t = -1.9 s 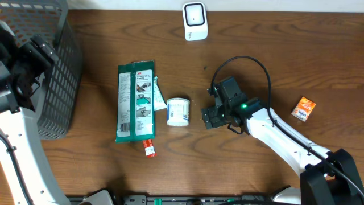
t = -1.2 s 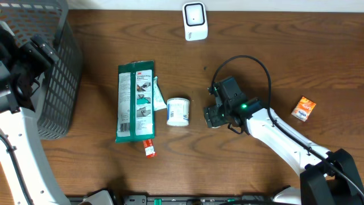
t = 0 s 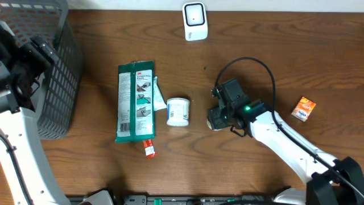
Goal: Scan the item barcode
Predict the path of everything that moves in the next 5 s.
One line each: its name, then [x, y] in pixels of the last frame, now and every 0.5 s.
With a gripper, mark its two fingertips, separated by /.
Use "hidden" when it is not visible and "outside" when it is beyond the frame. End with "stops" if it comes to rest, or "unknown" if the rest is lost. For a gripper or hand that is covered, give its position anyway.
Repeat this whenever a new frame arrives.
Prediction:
green-lidded jar: [217, 121] [220, 122] [221, 123] [223, 125] [214, 75] [205, 26] [196, 5] [201, 6] stops
robot's right gripper: [210, 118]/[226, 114] [208, 121]/[232, 112] [210, 124]/[230, 119] [214, 126]/[230, 123] [206, 90]/[224, 86] [196, 31]/[217, 25] [189, 9]/[207, 6] [194, 4]/[209, 3] [190, 5]/[206, 2] stops

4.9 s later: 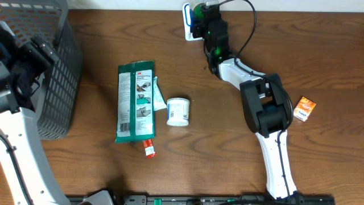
green-lidded jar: [198, 8] [201, 3] [232, 45] [262, 86] [282, 106] [289, 109] [293, 111] stops
robot's right gripper: [192, 10]/[207, 7] [194, 2]/outside [247, 43]/[269, 42] [259, 89]/[277, 91] [281, 105]/[296, 113] [284, 106]/[300, 113] [278, 104]/[303, 116] [282, 98]/[308, 109] [218, 96]/[240, 96] [168, 84]/[195, 77] [163, 102]/[189, 97]

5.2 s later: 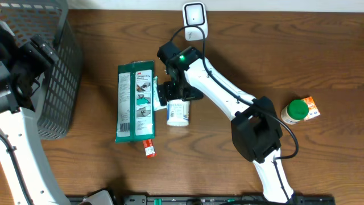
white tub with blue label: [178, 112] [178, 112] [182, 113] [193, 115] [193, 115] [189, 115] [187, 115] [190, 108] [194, 104] [197, 108] [200, 108]
robot's right gripper: [164, 104]/[190, 101] [163, 104]/[190, 105] [168, 109]/[194, 108] [180, 108]/[206, 107] [178, 108]/[204, 108] [175, 108]/[200, 108] [176, 109]/[196, 109] [183, 96]/[204, 95] [180, 100]/[201, 95] [184, 106]/[210, 98] [188, 75]/[220, 73]

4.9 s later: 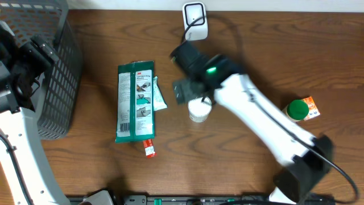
robot's right gripper: [182, 89]/[212, 83] [199, 85]/[227, 96] [185, 103]/[210, 113] [189, 104]/[211, 109] [185, 100]/[205, 97] [188, 109]/[211, 96] [175, 74]/[205, 70] [188, 92]/[210, 99] [186, 97]/[207, 106] [187, 98]/[207, 104] [188, 104]/[209, 100]

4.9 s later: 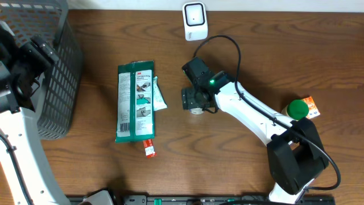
robot's right gripper: [186, 102]/[207, 100] [190, 96]/[217, 86] [191, 82]/[220, 75] [188, 97]/[215, 91] [185, 103]/[211, 96] [186, 104]/[212, 97] [185, 107]/[210, 99] [186, 106]/[209, 99] [184, 109]/[207, 103] [186, 103]/[210, 102] [183, 94]/[202, 89]

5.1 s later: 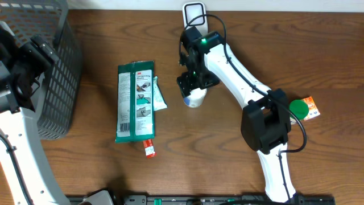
white tub with blue label: [195, 94] [195, 94] [195, 95] [195, 95] [195, 95] [195, 95] [194, 80] [193, 48] [192, 30] [191, 13] [199, 7]
robot's right gripper: [184, 96]/[204, 89] [185, 96]/[207, 82] [181, 91]/[207, 84] [183, 98]/[209, 94] [181, 97]/[204, 94] [184, 98]/[203, 96] [183, 81]/[203, 77] [197, 36]/[220, 32] [192, 11]/[214, 6] [184, 8]/[203, 4] [192, 3]/[211, 0]

